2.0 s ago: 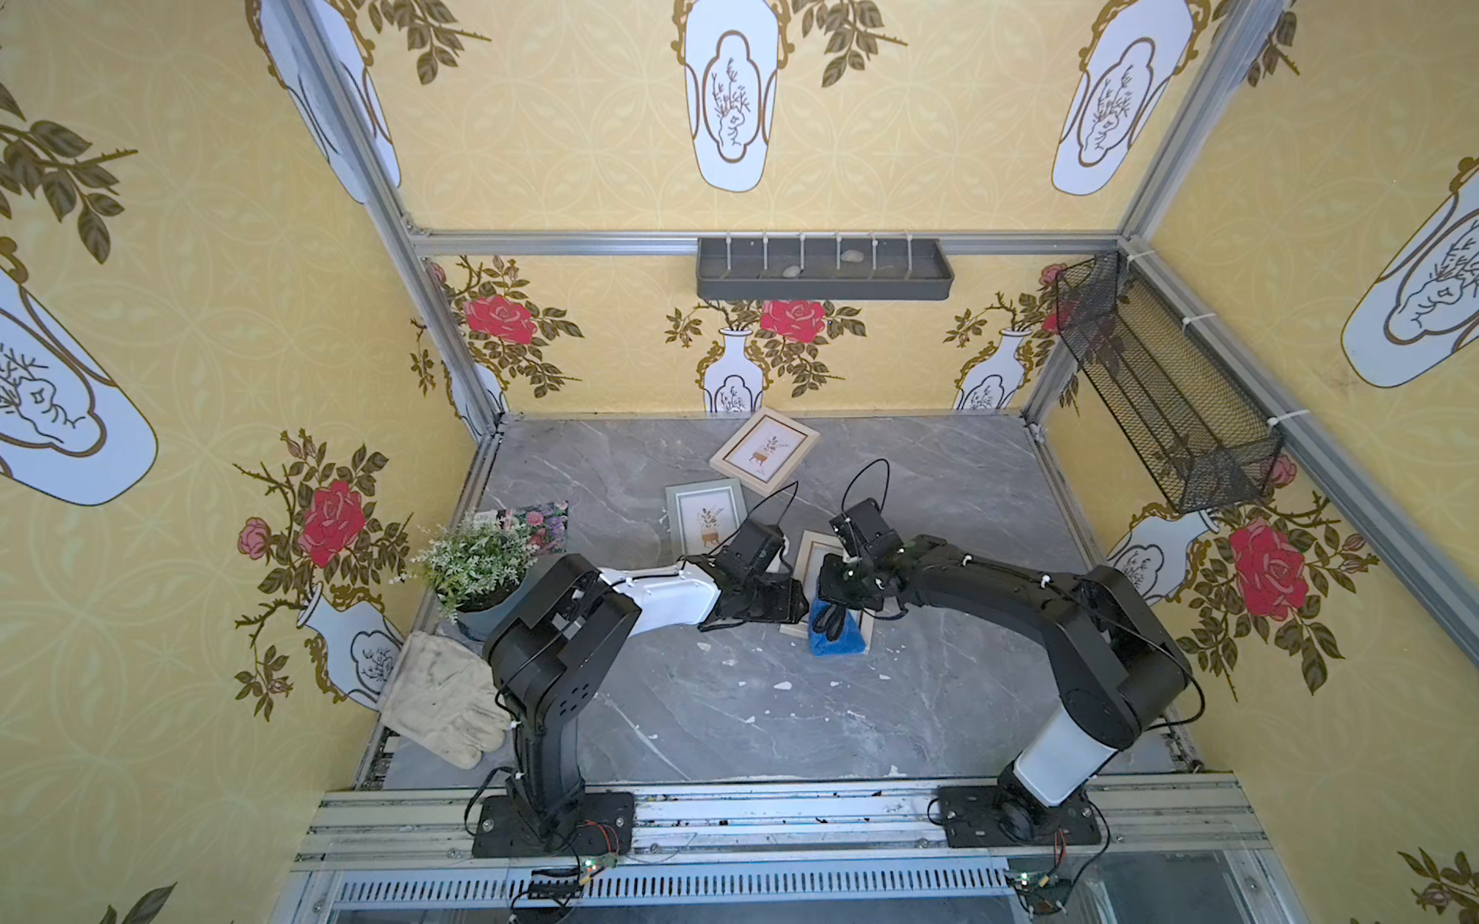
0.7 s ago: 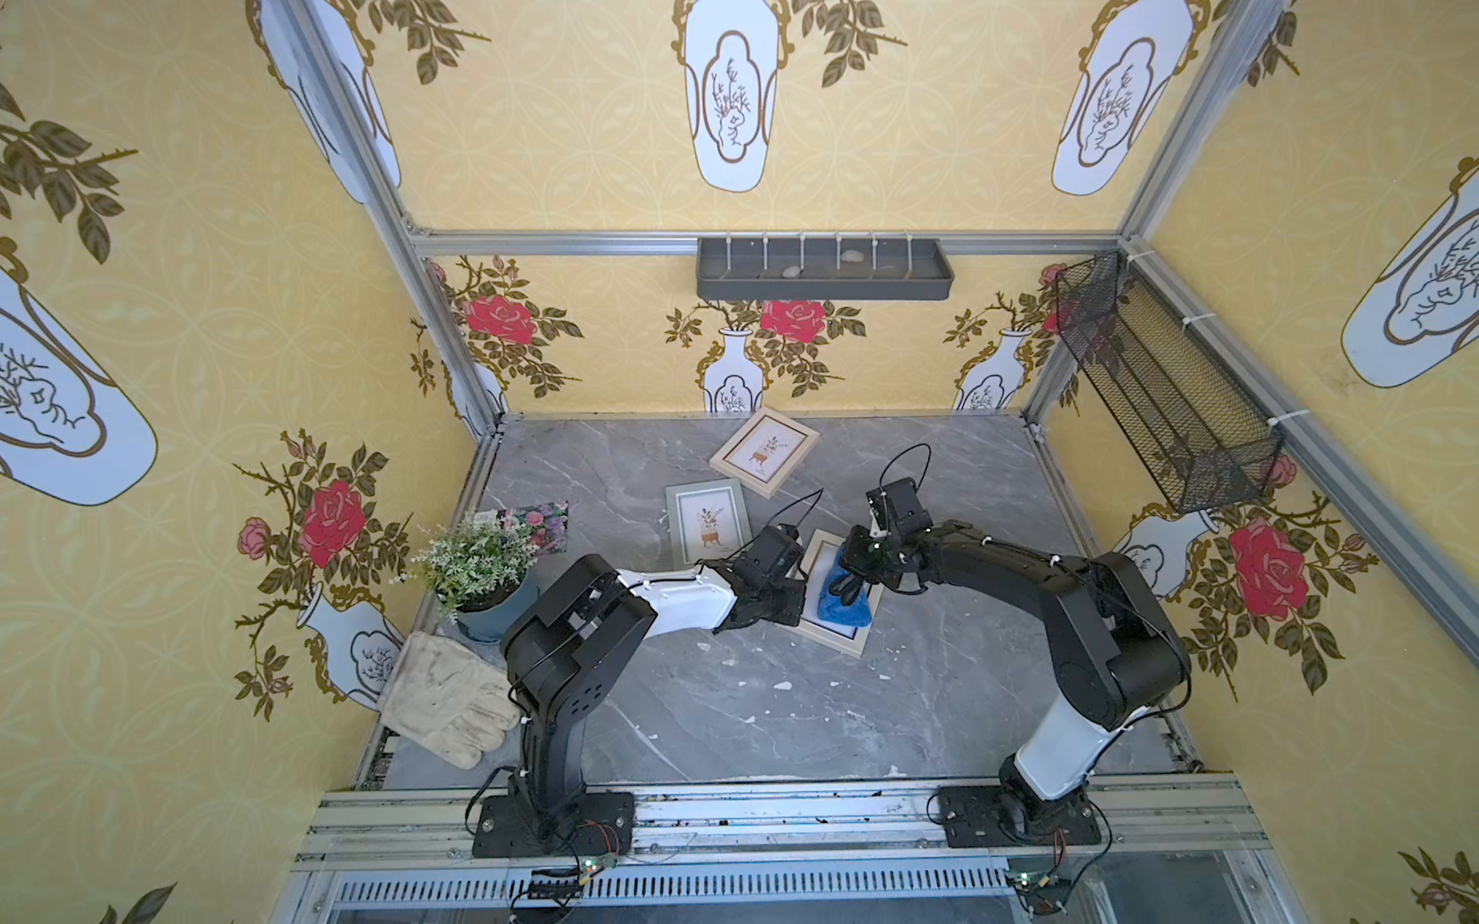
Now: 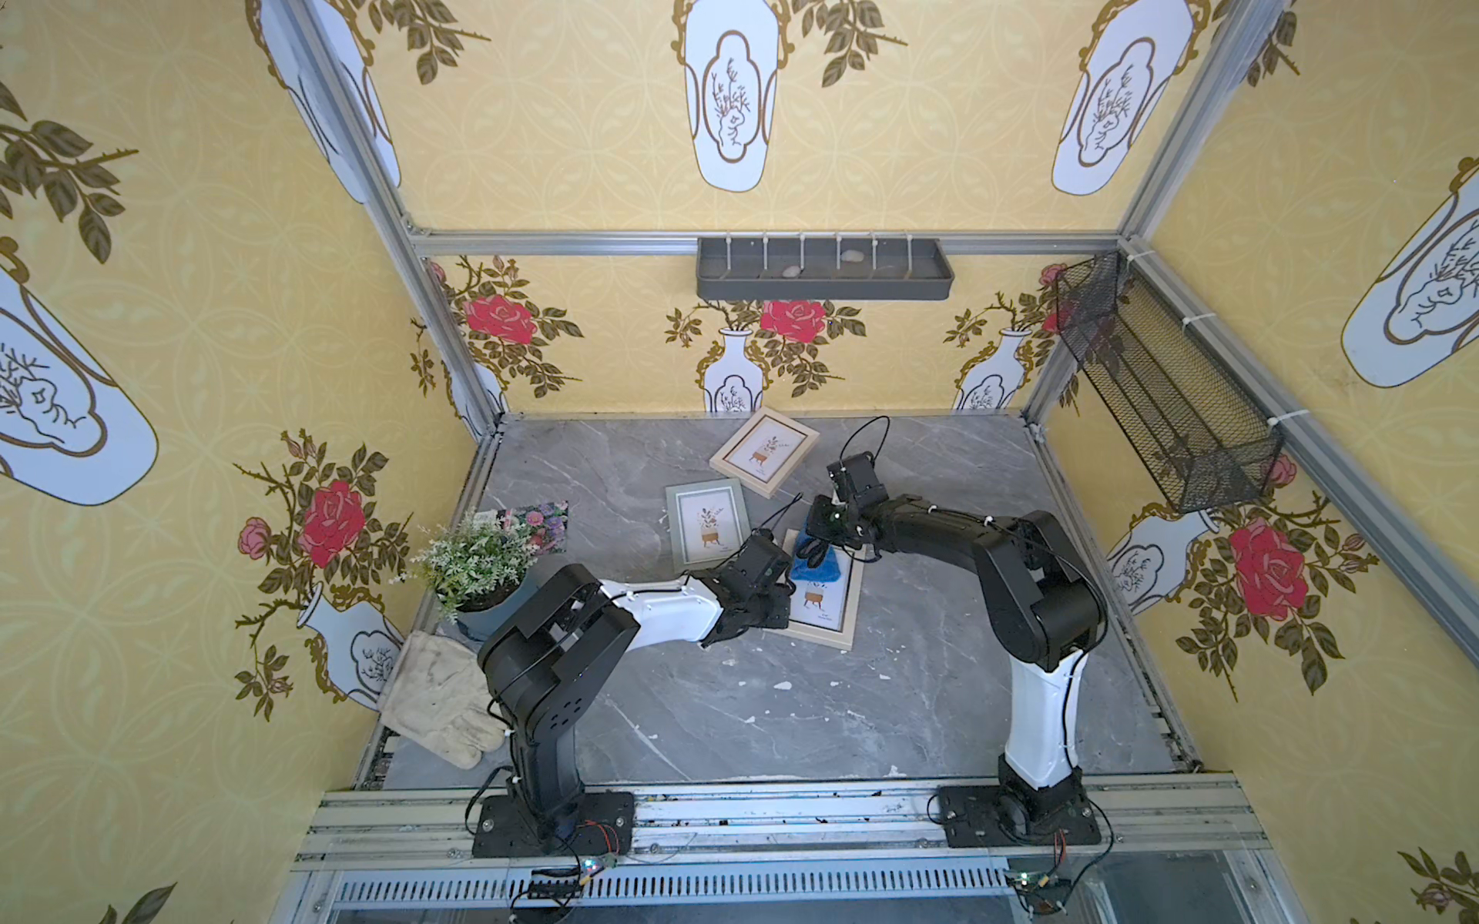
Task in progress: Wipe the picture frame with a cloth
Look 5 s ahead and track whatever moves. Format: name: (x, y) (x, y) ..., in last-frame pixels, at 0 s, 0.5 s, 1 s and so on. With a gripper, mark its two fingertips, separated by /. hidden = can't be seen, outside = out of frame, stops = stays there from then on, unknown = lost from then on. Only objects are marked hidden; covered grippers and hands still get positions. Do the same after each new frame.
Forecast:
blue cloth: (813, 557) (813, 559) (814, 563) (825, 577) (833, 602) (834, 615) (841, 597) (840, 609) (825, 619) (814, 624) (807, 630)
robot's right gripper: (812, 522)/(815, 523) (805, 525)/(807, 526) (827, 529)/(830, 530) (826, 587)/(829, 588) (833, 559)/(836, 560) (842, 556)/(845, 557) (836, 594)/(839, 595) (844, 563)/(846, 564) (807, 590)/(809, 591) (832, 601)/(835, 602) (840, 604)/(842, 605)

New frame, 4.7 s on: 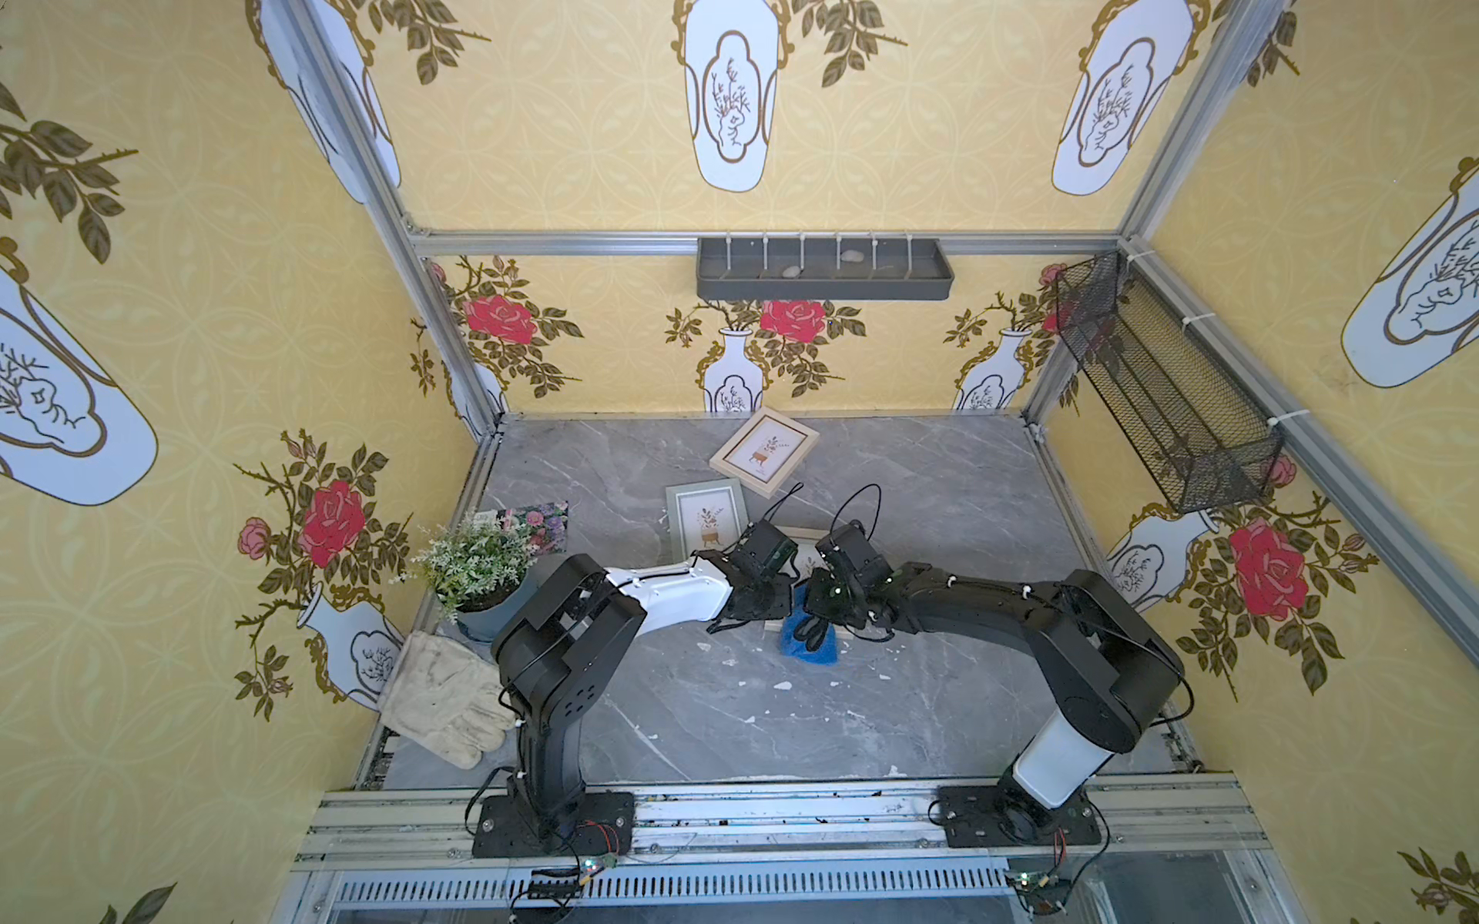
blue cloth: (811, 628) (805, 632) (813, 633) (810, 629) (840, 606) (834, 619) (834, 619) (834, 616) (834, 611) (830, 598) (820, 572)
robot's right gripper: (807, 601)/(809, 603) (822, 605)/(825, 606) (831, 607)/(833, 608) (811, 605)/(814, 606) (837, 568)/(840, 569) (835, 586)/(838, 586) (831, 594)/(834, 594) (845, 553)/(848, 554) (840, 561)/(843, 562) (823, 585)/(826, 585) (814, 556)/(817, 556)

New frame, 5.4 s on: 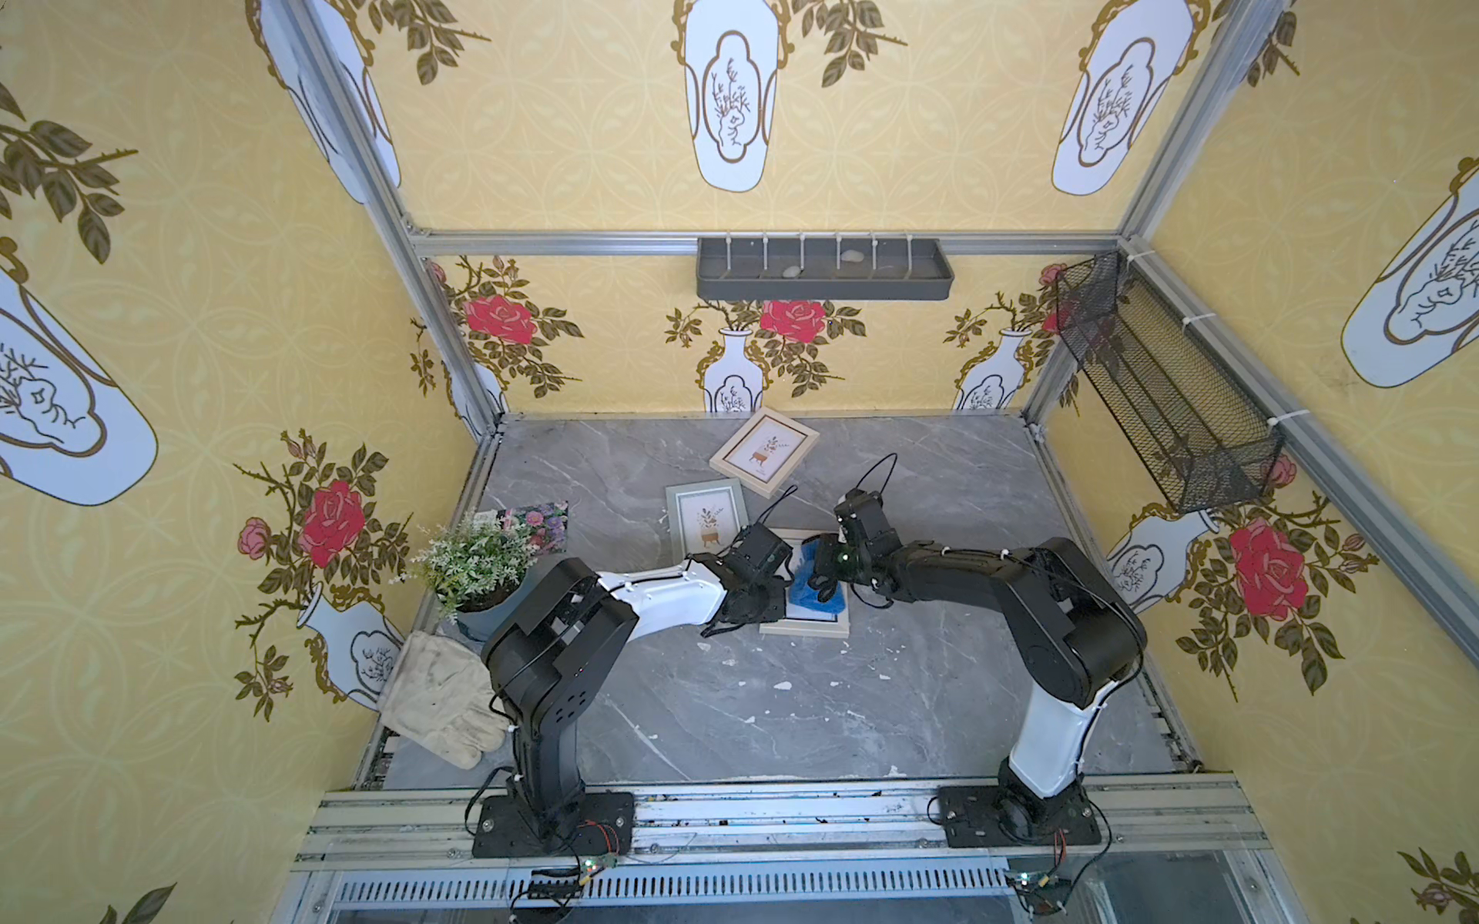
robot's right gripper: (817, 554)/(819, 555) (800, 573)/(803, 573) (796, 558)/(799, 558) (791, 547)/(793, 547) (798, 565)/(801, 565) (799, 577)/(802, 577) (782, 564)/(785, 565) (813, 560)/(815, 560) (820, 538)/(823, 539) (795, 541)/(798, 541) (814, 576)/(816, 576)

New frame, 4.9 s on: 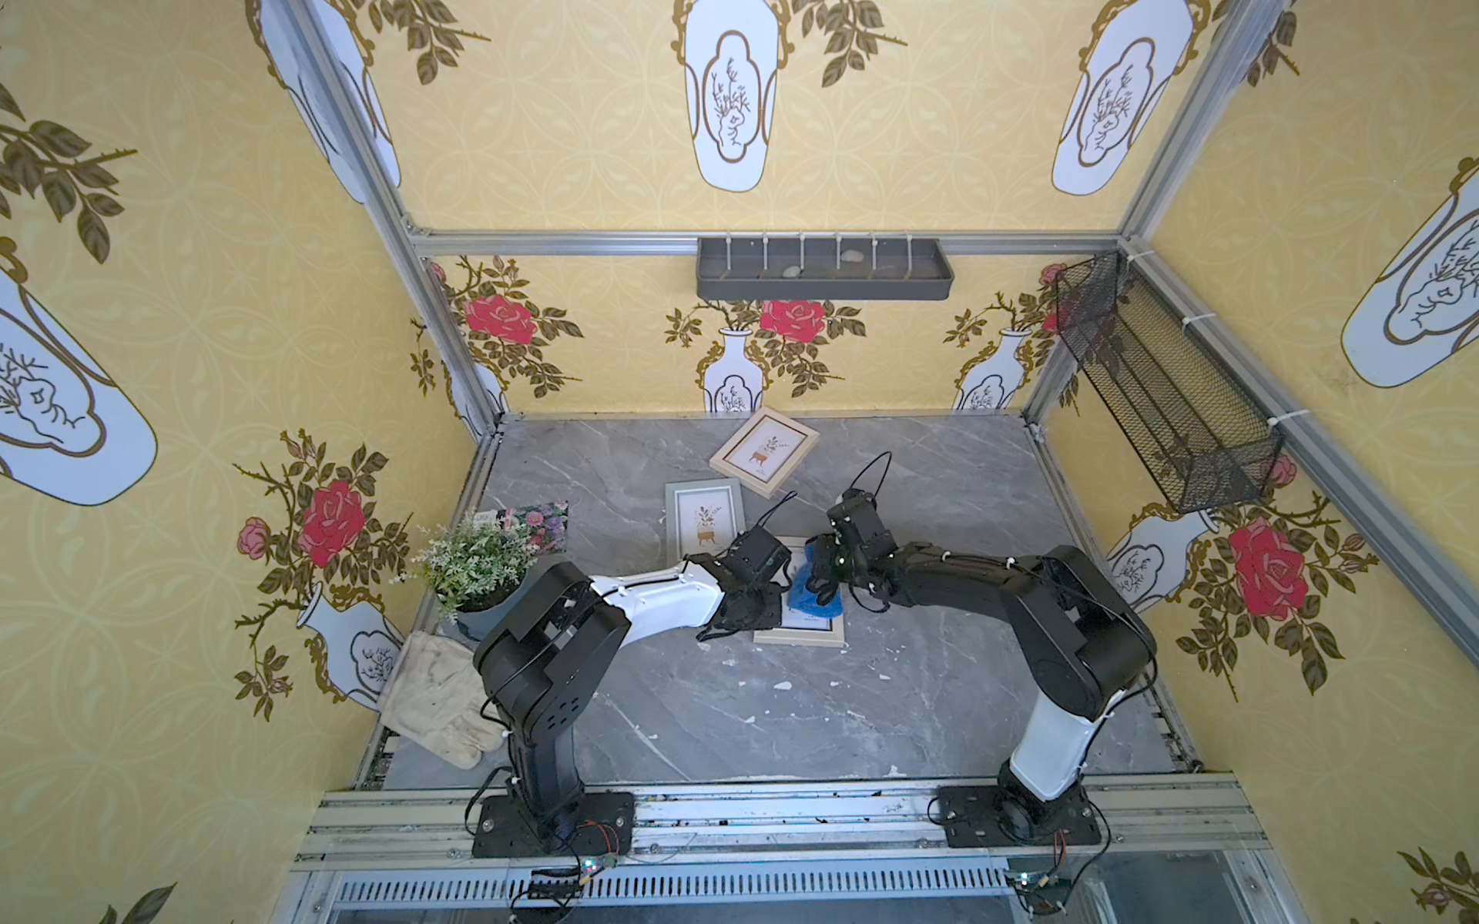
blue cloth: (816, 580) (811, 597) (806, 614) (805, 629) (823, 633) (828, 635) (823, 634) (840, 620) (835, 608) (829, 605) (824, 589)
robot's right gripper: (818, 555)/(820, 556) (799, 588)/(802, 588) (823, 596)/(826, 597) (819, 604)/(822, 605) (791, 607)/(794, 607) (811, 608)/(814, 609) (847, 604)/(850, 604) (820, 606)/(823, 606) (833, 560)/(836, 560) (836, 542)/(839, 543) (817, 582)/(820, 582)

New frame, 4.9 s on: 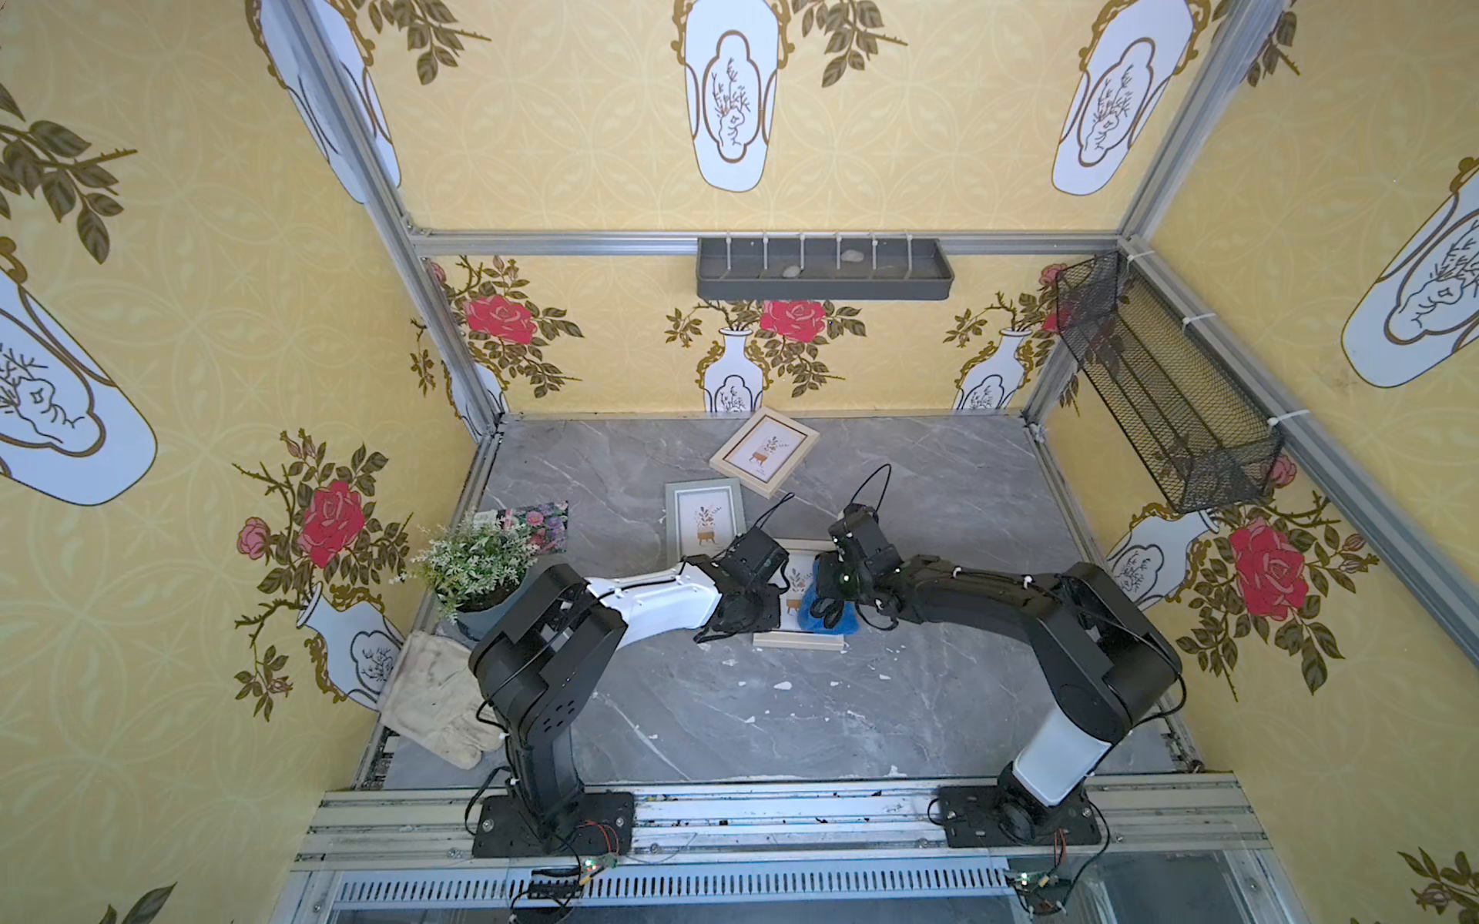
blue cloth: (827, 598) (811, 552) (821, 565) (842, 577) (843, 581) (828, 575) (810, 566) (802, 567) (792, 568) stops
robot's left gripper: (757, 617)/(769, 616) (757, 618)/(769, 617) (760, 622)/(772, 621) (775, 631)/(790, 630) (756, 619)/(795, 620) (784, 579)/(826, 599) (792, 579)/(832, 602) (798, 579)/(811, 585) (786, 576)/(793, 577) (768, 567)/(775, 567) (777, 581)/(784, 581)
robot's right gripper: (822, 574)/(825, 575) (804, 528)/(806, 529) (823, 540)/(826, 540) (838, 554)/(841, 554) (841, 549)/(844, 550) (816, 552)/(819, 553) (800, 549)/(803, 549) (787, 546)/(789, 547) (784, 550)/(815, 553) (845, 562)/(889, 578) (838, 623)/(874, 633)

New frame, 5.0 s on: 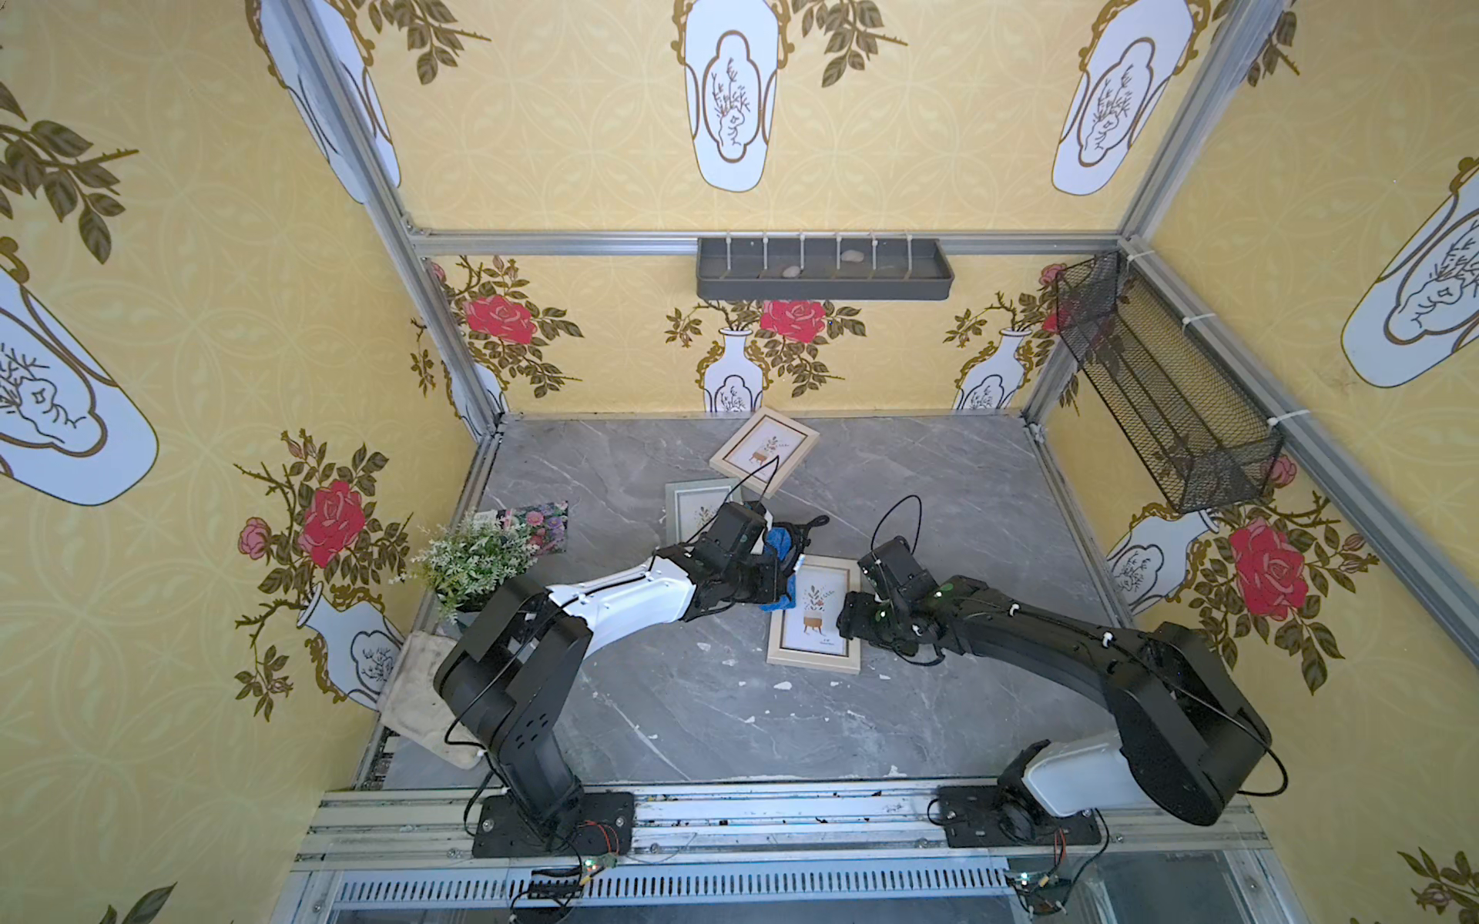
blue cloth: (783, 566) (787, 566) (802, 551) (785, 547) (799, 552) (791, 568) (786, 582) (786, 592) (779, 540) (786, 587) (797, 594)
robot's left gripper: (777, 581)/(784, 581) (781, 583)/(788, 583) (807, 562)/(814, 562) (786, 554)/(793, 554) (771, 552)/(778, 551) (773, 548)/(780, 547) (773, 592)/(780, 592) (776, 587)/(784, 586) (773, 551)/(780, 550) (776, 599)/(783, 598) (791, 605)/(798, 604)
robot's right gripper: (838, 623)/(874, 633) (837, 633)/(849, 635) (833, 618)/(842, 619) stops

